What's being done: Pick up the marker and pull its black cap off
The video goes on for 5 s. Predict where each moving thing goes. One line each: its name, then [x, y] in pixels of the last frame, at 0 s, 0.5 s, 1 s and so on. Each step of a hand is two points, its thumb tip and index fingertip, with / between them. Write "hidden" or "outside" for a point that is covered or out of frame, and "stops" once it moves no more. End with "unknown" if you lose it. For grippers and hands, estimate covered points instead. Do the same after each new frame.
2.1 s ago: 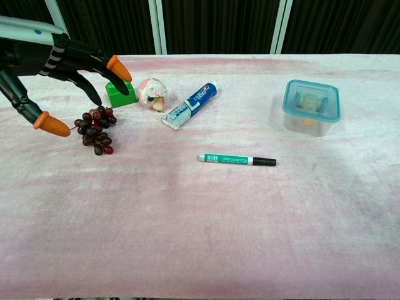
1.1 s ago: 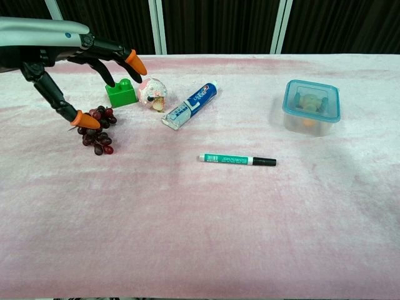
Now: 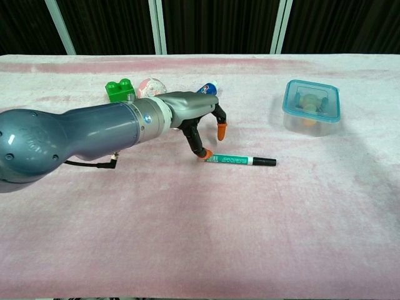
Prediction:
green and white marker: [230, 159] [230, 159] [230, 159] [231, 159] [231, 158] [230, 157] [228, 152] [228, 130] [231, 100] [229, 83] [229, 95]
black marker cap: [264, 162] [264, 162] [265, 162] [265, 163] [265, 163] [263, 166] [261, 161] [264, 133] [267, 98] [266, 79] [266, 93]
left robot hand: [211, 153]/[221, 139] [218, 160]/[226, 146] [221, 162]/[226, 150] [222, 164]/[226, 153] [221, 164]/[226, 154] [221, 161]/[225, 152] [219, 156]/[224, 146] [220, 136]/[223, 125] [222, 108]/[222, 96] [220, 91]/[220, 80] [221, 102]/[222, 91]
right robot hand: outside outside outside outside outside outside outside outside [383, 59]/[365, 13] [316, 101]/[302, 56] [301, 100]/[292, 62]

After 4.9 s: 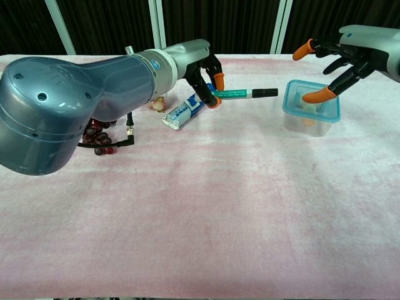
green and white marker: [227, 94] [233, 96] [233, 95] [234, 98] [236, 98] [234, 98] [233, 99] [233, 101] [233, 103] [231, 102] [224, 105]
black marker cap: [265, 93] [270, 94] [270, 94] [271, 96] [273, 97] [271, 97] [269, 99] [269, 100] [270, 102] [272, 102] [281, 105]
left robot hand: [220, 101]/[221, 91] [225, 103]/[225, 92] [225, 102]/[225, 92] [226, 105]/[226, 94] [228, 105]/[228, 94] [226, 105]/[226, 94] [225, 105]/[225, 95] [225, 108]/[225, 97] [225, 110]/[225, 99] [223, 109]/[224, 98] [216, 111]/[216, 101]
right robot hand: [304, 98]/[294, 58] [292, 105]/[283, 75] [284, 104]/[279, 86] [281, 103]/[277, 89] [280, 104]/[277, 92] [282, 105]/[279, 94] [282, 105]/[280, 95] [281, 106]/[279, 97] [281, 106]/[279, 98] [283, 106]/[282, 98] [292, 109]/[291, 102]

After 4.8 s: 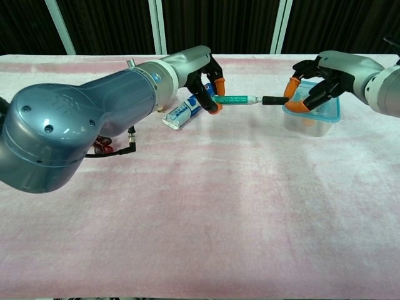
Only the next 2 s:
green and white marker: [229, 100] [216, 111] [206, 125] [208, 143] [208, 143]
black marker cap: [276, 101] [290, 111] [301, 125] [302, 149] [302, 149]
left robot hand: [221, 107]/[221, 96] [207, 117]/[208, 107] [194, 131]/[196, 121] [193, 150]/[207, 106] [184, 121]/[200, 76]
right robot hand: [286, 104]/[286, 97] [301, 115]/[300, 108] [312, 129]/[311, 122] [308, 142]/[304, 89] [346, 96]/[342, 36]

